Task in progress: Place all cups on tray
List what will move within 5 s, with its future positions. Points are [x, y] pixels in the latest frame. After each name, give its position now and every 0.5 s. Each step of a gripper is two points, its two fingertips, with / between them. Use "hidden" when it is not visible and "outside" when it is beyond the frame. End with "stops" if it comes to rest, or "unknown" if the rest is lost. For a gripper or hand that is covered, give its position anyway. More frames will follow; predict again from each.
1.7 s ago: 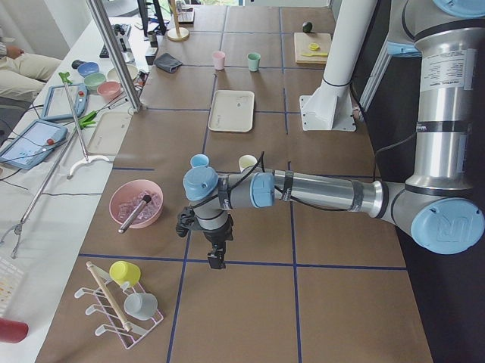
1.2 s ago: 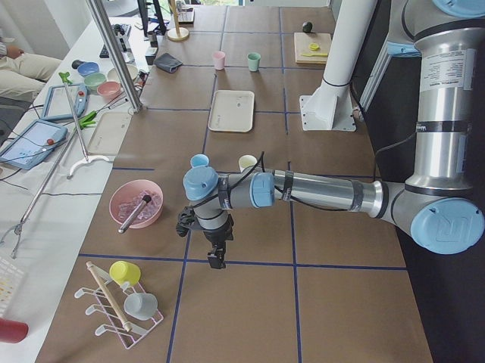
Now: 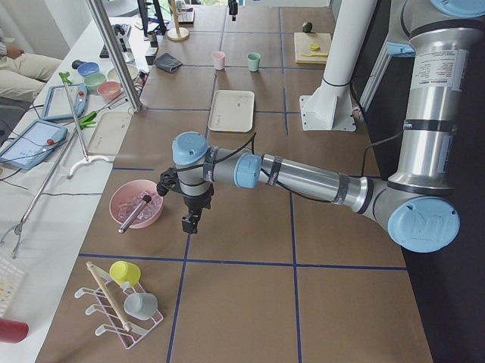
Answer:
pink cup: [219, 61] [219, 61] [219, 61] [219, 61] [219, 61] [219, 63] [218, 68] [220, 81] [222, 87] stops
robot's right gripper: [236, 21]/[233, 16] [222, 43]/[221, 37] [218, 52]/[217, 44] [219, 54]/[218, 47] [222, 58]/[221, 52] [220, 57]/[220, 55] [219, 61]/[219, 61] [225, 78]/[225, 78] [227, 84]/[227, 83] [226, 85]/[227, 84] [219, 76]/[223, 70]

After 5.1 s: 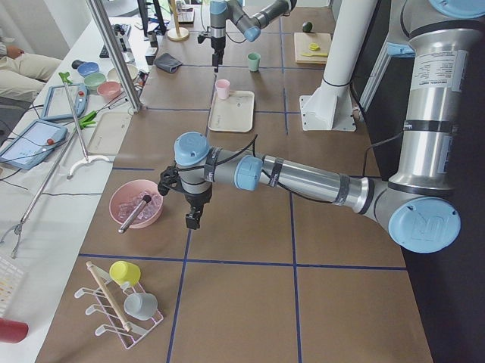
cream cup: hidden hidden hidden [248, 166] [248, 166] [248, 166] [248, 165] [247, 154] [245, 133] [244, 124] [243, 119]
robot's left gripper: [197, 226]/[206, 203] [200, 213]/[207, 190] [218, 190]/[221, 170] [241, 178]/[238, 160] [248, 177]/[244, 160] [251, 177]/[248, 161] [251, 172]/[250, 166] [252, 154]/[252, 154] [248, 124]/[248, 124] [247, 119]/[246, 118] [248, 122]/[247, 119]
robot's right gripper: [218, 74]/[222, 67] [217, 52]/[217, 45] [221, 35]/[219, 29] stops

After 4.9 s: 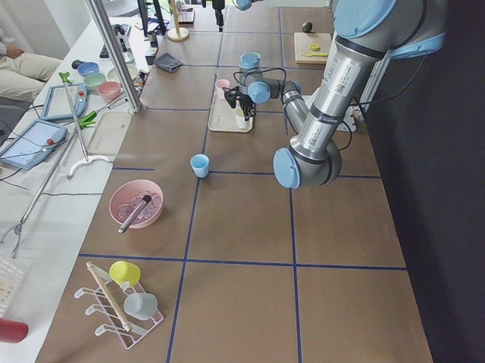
robot's left gripper: [248, 121]/[247, 120] [251, 122]/[245, 110] [251, 125]/[246, 111] stops
robot's right gripper: [223, 33]/[221, 26] [224, 32]/[222, 26] [232, 34]/[232, 28] [247, 43]/[248, 36] [252, 53]/[253, 46] [256, 57]/[257, 50] [257, 59]/[257, 57] [255, 60]/[255, 60] [251, 67]/[251, 67] [247, 79]/[247, 79] [243, 86]/[244, 85]

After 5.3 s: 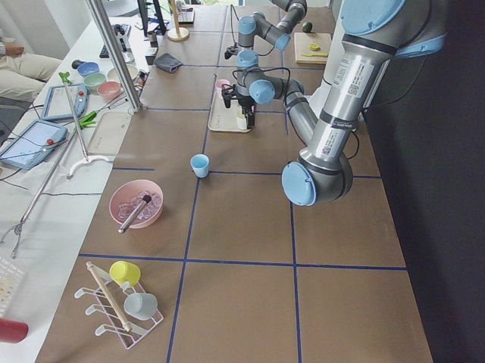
light blue cup: [200, 166] [200, 166] [200, 166] [200, 166] [200, 166] [200, 166] [201, 162] [204, 146] [207, 131] [211, 119] [215, 116]
robot's left gripper: [250, 129]/[245, 115] [249, 129]/[245, 115] [234, 139]/[232, 124] [212, 157]/[211, 141] [202, 172]/[203, 156] [200, 179]/[200, 163] [201, 175]/[200, 167] [202, 163]/[202, 163] [206, 136]/[206, 136] [215, 122]/[215, 121] [221, 119]/[220, 119]
robot's right gripper: [245, 88]/[246, 86] [237, 80]/[242, 72] [233, 55]/[235, 47] [235, 40]/[235, 32] stops

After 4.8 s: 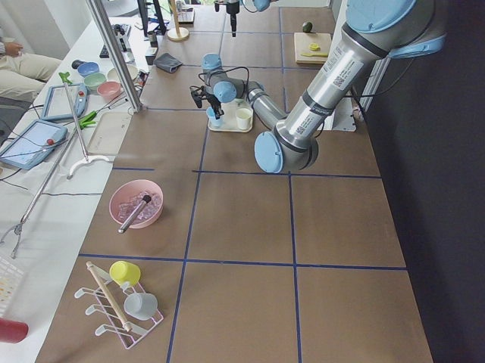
robot's left gripper: [219, 119]/[219, 119] [222, 122]/[220, 118] [222, 128]/[218, 114] [211, 159]/[214, 143] [207, 212]/[215, 192] [223, 247]/[229, 222] [235, 260]/[239, 234] stops
robot's right gripper: [236, 38]/[235, 31] [236, 38]/[235, 31] [236, 37]/[235, 30] [238, 27]/[236, 20] [244, 11]/[241, 4] [252, 2]/outside stops

